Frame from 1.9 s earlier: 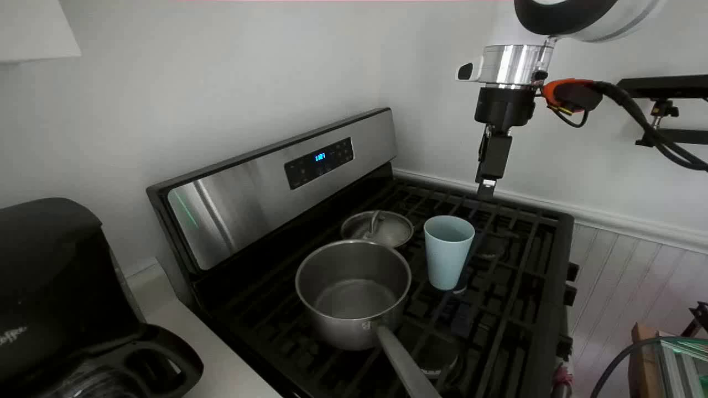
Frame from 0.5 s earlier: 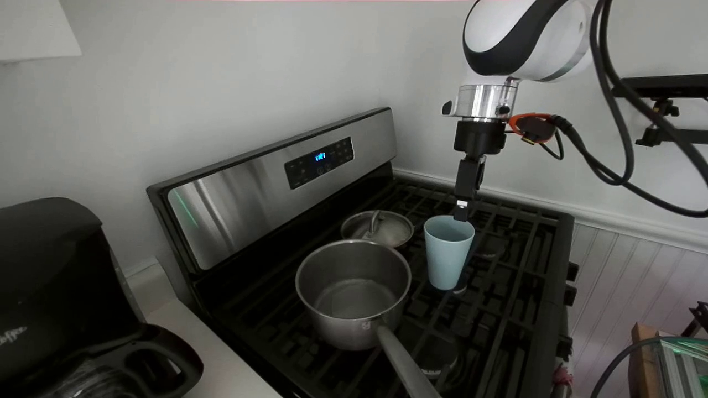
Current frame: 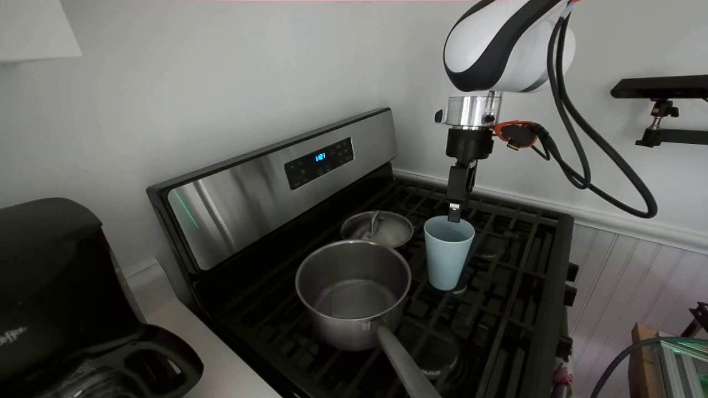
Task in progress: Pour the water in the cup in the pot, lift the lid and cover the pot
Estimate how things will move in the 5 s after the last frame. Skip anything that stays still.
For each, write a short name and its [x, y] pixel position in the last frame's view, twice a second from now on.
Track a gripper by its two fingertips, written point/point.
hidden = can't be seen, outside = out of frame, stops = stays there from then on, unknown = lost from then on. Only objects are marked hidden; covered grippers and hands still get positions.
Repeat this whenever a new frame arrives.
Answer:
light blue cup: [448, 252] [448, 252] [445, 250] [441, 245] [439, 233] [424, 225] [413, 221] [409, 220] [401, 207] [386, 199] [382, 195]
gripper: [464, 209]/[456, 221] [457, 225]/[454, 233] [450, 232]/[450, 233] [443, 229]/[443, 229] [442, 213]/[442, 214] [434, 209]/[434, 210] [410, 202]/[410, 203] [412, 202]/[412, 203] [402, 188]/[402, 189] [387, 180]/[387, 182] [383, 176]/[382, 178]

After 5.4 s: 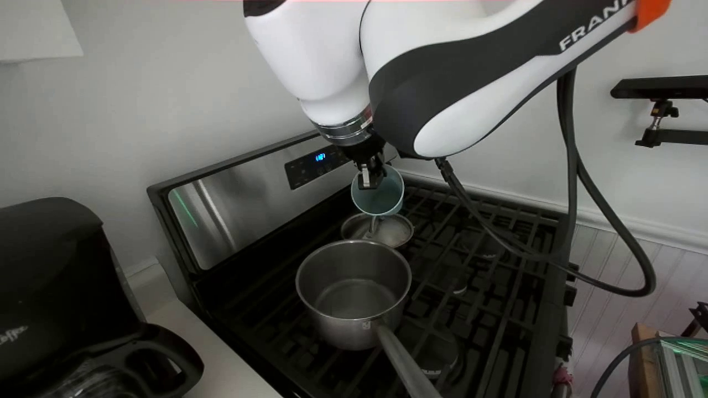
light blue cup: [378, 191] [374, 186] [371, 182] [369, 180] [367, 178] [365, 175] [364, 174] [366, 183] [368, 194] [388, 195] [421, 199]
gripper: [380, 171]/[380, 173] [375, 165]/[375, 168] [370, 160]/[370, 163] [366, 157]/[366, 159] [364, 156]/[364, 158] [363, 151]/[363, 154] [362, 150]/[362, 153] [366, 153]/[366, 155] [370, 172]/[370, 174] [390, 176]/[390, 178] [421, 179]/[421, 181]

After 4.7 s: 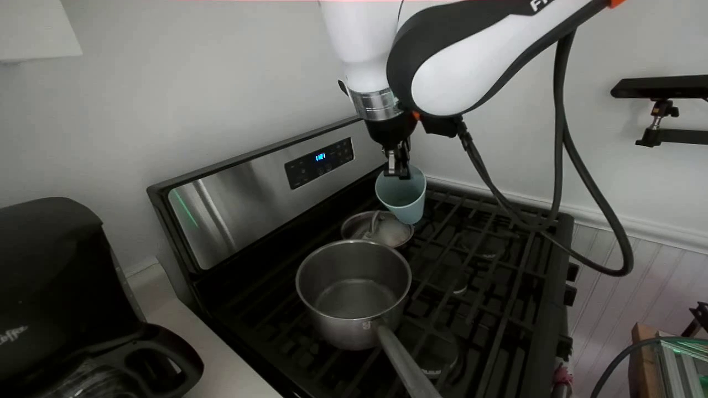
light blue cup: [402, 193] [437, 205] [459, 223] [472, 242] [482, 249] [487, 256] [482, 260] [478, 261] [474, 262] stops
gripper: [404, 174]/[404, 176] [436, 185]/[436, 187] [454, 202]/[454, 203] [463, 222]/[464, 223] [471, 230]/[472, 231] [474, 237]/[476, 238] [468, 239]/[469, 240] [465, 244]/[467, 245] [462, 243]/[471, 250] [454, 235]/[478, 253] [448, 223]/[476, 244]

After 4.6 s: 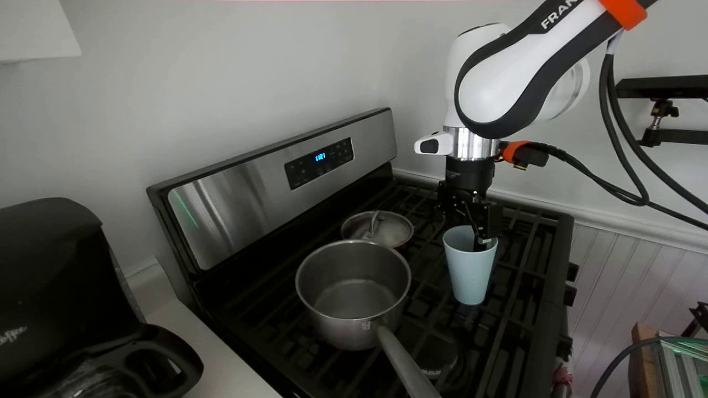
gripper: [453, 233]/[479, 252] [447, 218]/[475, 240] [442, 194]/[468, 217] [434, 170]/[440, 192] [433, 174]/[435, 195] [413, 177]/[397, 192] [400, 185]/[371, 195] [401, 201]/[369, 207] [401, 212]/[368, 217] [395, 215]/[363, 218] [385, 222]/[369, 223]

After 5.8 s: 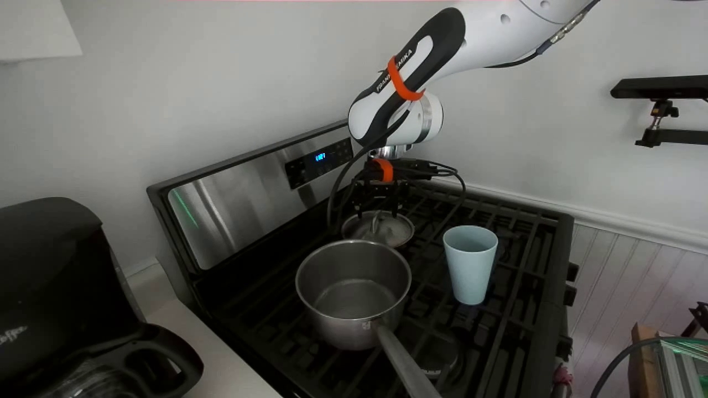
steel pot lid: [377, 229] [378, 229] [378, 229] [378, 223] [377, 203] [378, 191] [376, 191] [378, 190] [378, 197] [375, 205] [358, 219]
gripper: [393, 217]/[362, 218] [388, 221]/[368, 221] [379, 223]/[376, 223] [380, 221]/[377, 221] [378, 195]/[374, 195] [381, 185]/[378, 185] [378, 184]/[375, 184] [380, 178]/[377, 178] [381, 190]/[378, 191] [381, 194]/[378, 195] [361, 206]/[359, 208]

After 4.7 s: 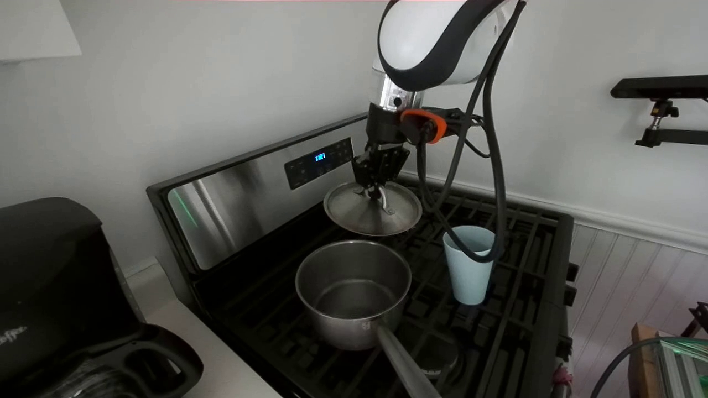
steel pot lid: [373, 207] [351, 225] [345, 251] [344, 264] [343, 271] [342, 274] [341, 277] [344, 278] stops
gripper: [376, 197]/[373, 198] [354, 213]/[351, 215] [349, 238]/[346, 241] [348, 253]/[345, 255] [345, 258]/[343, 261] [344, 261]/[341, 264] [348, 263]/[345, 266] [350, 262]/[348, 265] [352, 262]/[350, 266] [355, 255]/[347, 270] [355, 230]/[338, 262]

